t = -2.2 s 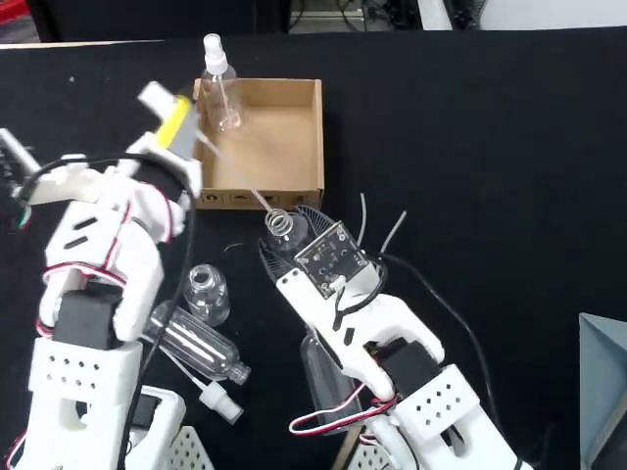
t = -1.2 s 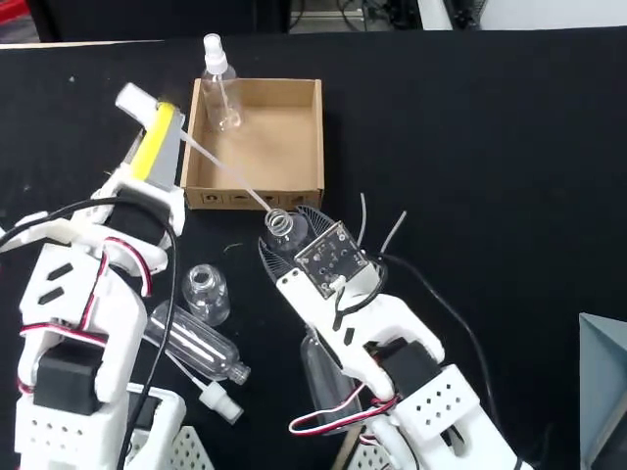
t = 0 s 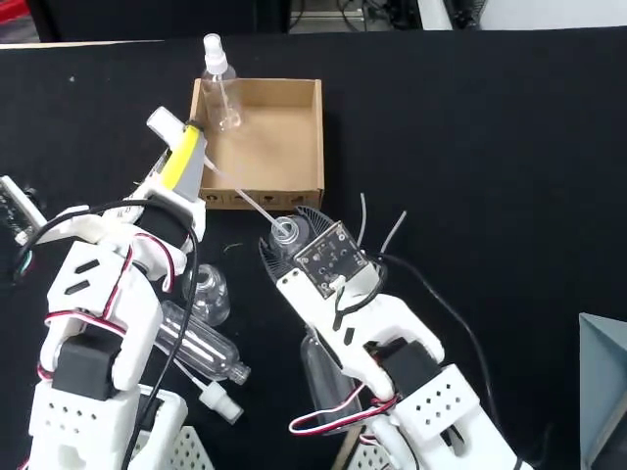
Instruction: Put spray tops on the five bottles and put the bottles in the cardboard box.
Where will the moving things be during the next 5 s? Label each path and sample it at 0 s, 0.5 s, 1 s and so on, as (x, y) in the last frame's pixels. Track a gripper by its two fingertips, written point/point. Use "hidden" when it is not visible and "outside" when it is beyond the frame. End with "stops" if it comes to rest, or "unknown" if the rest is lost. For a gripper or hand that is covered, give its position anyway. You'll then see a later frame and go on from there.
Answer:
white spray top with tube: (202, 154) (188, 144) (216, 157) (249, 173) (259, 179) (261, 180) (262, 182) (267, 193) (274, 211) (277, 219) (278, 219)
left gripper: (183, 130)/(198, 122) (169, 122)/(183, 114) (203, 137)/(221, 129) (239, 159)/(263, 152) (250, 167)/(276, 162) (250, 169)/(278, 165) (251, 170)/(280, 168) (253, 173)/(284, 173) (256, 178)/(291, 179) (245, 172)/(282, 171) (224, 157)/(261, 154)

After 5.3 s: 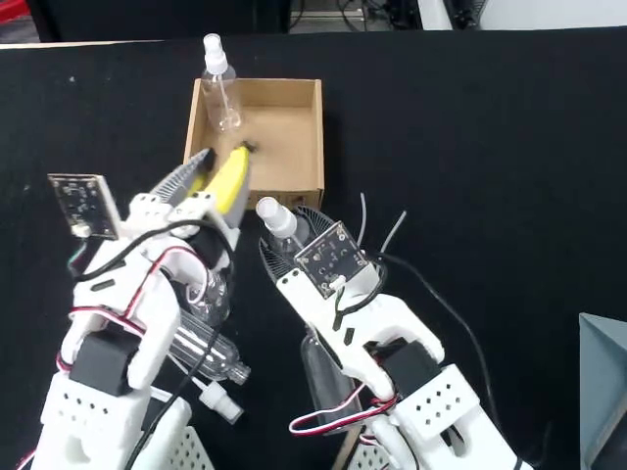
white spray top with tube: (278, 219) (278, 219) (282, 218) (287, 224) (293, 226) (299, 228) (302, 229) (302, 229) (303, 227) (306, 221) (306, 205)
clear plastic bottle: (291, 238) (291, 238) (291, 238) (292, 238) (296, 237) (301, 235) (303, 235) (303, 235) (304, 233) (307, 228) (308, 214)
left gripper: (212, 149)/(249, 144) (199, 160)/(235, 154) (234, 177)/(268, 180) (242, 178)/(275, 184) (229, 177)/(263, 182) (216, 175)/(250, 179) (169, 167)/(204, 166) (101, 181)/(135, 172) (71, 213)/(99, 199) (65, 239)/(87, 223) (61, 241)/(84, 221)
right gripper: (260, 238)/(296, 206) (260, 238)/(296, 206) (261, 238)/(296, 206) (261, 238)/(297, 206) (265, 234)/(302, 204) (270, 231)/(307, 202) (272, 229)/(309, 201) (272, 229)/(309, 201) (273, 227)/(310, 199) (275, 221)/(312, 193) (273, 205)/(312, 175)

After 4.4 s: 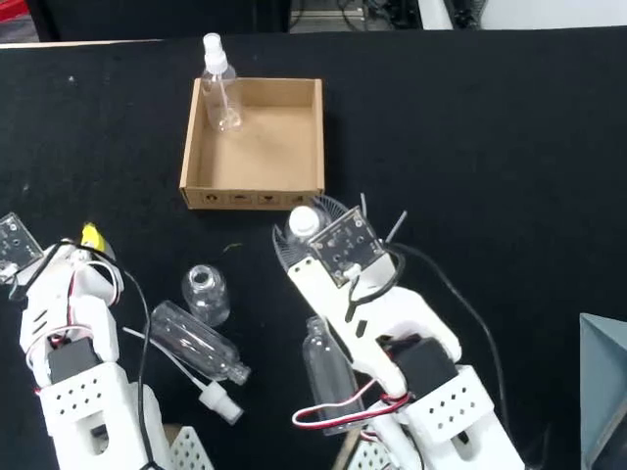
white spray top with tube: (305, 223) (310, 212) (292, 176) (272, 146) (255, 122) (242, 109) (228, 95) (219, 89) (216, 92) stops
clear plastic bottle: (306, 230) (312, 219) (296, 193) (277, 165) (260, 144) (248, 134) (235, 124) (226, 120) (224, 123) stops
left gripper: (67, 238)/(88, 223) (61, 241)/(84, 221) (61, 241)/(84, 221) (56, 243)/(79, 223) stops
right gripper: (274, 224)/(312, 196) (275, 211)/(315, 180) (262, 183)/(302, 154) (244, 157)/(285, 130) (229, 136)/(269, 112) (216, 122)/(257, 102) (204, 109)/(245, 91) (195, 102)/(237, 87) (193, 106)/(235, 91) stops

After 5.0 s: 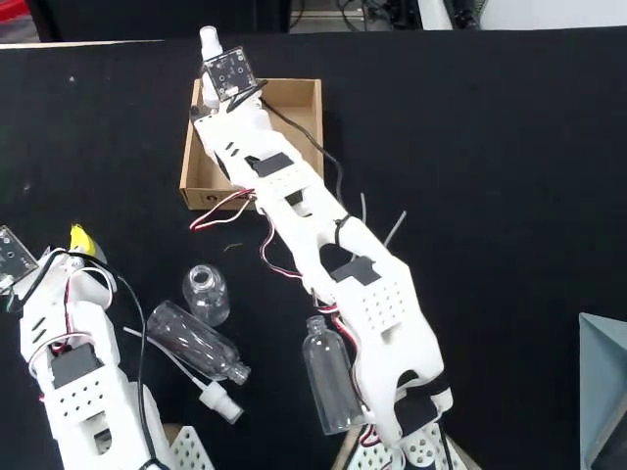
right gripper: (192, 107)/(235, 93) (201, 119)/(245, 100) (207, 128)/(250, 106) (209, 134)/(252, 111) (212, 138)/(254, 115) (217, 144)/(259, 120) (224, 152)/(266, 127) (230, 164)/(272, 137) (236, 176)/(279, 147) (241, 191)/(283, 159) (230, 214)/(269, 176)

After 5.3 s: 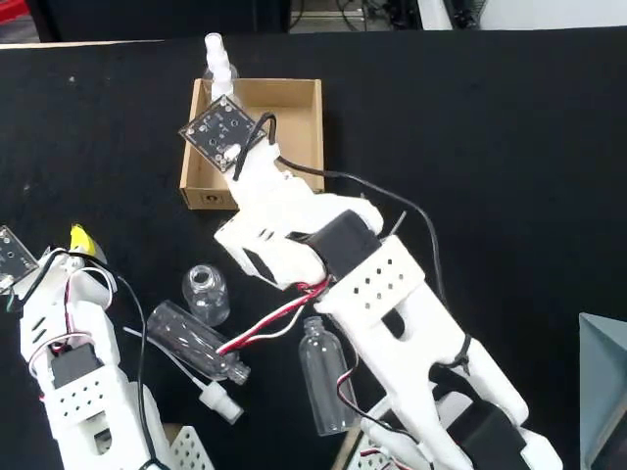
right gripper: (223, 227)/(261, 186) (206, 253)/(242, 210) (208, 277)/(241, 233) (211, 292)/(242, 248) (208, 300)/(239, 257) (201, 310)/(229, 267) (193, 316)/(219, 274) (189, 317)/(214, 276) (186, 317)/(211, 276) (183, 315)/(209, 275) (180, 314)/(203, 275)

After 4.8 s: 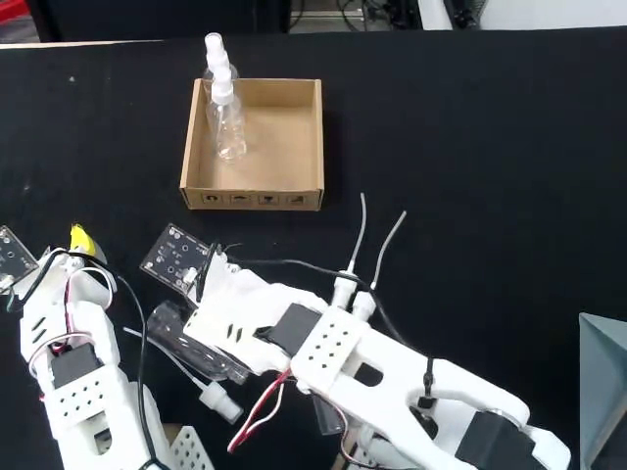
clear plastic bottle: (207, 295) (205, 297) (206, 288) (225, 270) (265, 246) (321, 241) (372, 246) (412, 254) hidden hidden hidden
left gripper: (54, 245)/(75, 224) (54, 245)/(75, 224) (54, 245)/(75, 224) (54, 245)/(75, 224) (73, 241)/(97, 226) (80, 243)/(105, 232) (105, 259)/(132, 258) (130, 282)/(157, 291) (157, 310)/(176, 325) (184, 340)/(192, 361) (212, 371)/(208, 396)
right gripper: (180, 314)/(205, 274) (180, 312)/(201, 277) (183, 301)/(205, 266) (202, 282)/(227, 249) (241, 250)/(271, 221) (296, 253)/(329, 225) (346, 258)/(385, 234) (386, 258)/(428, 240) (410, 260)/(452, 245) (422, 262)/(465, 249) (434, 264)/(478, 253)

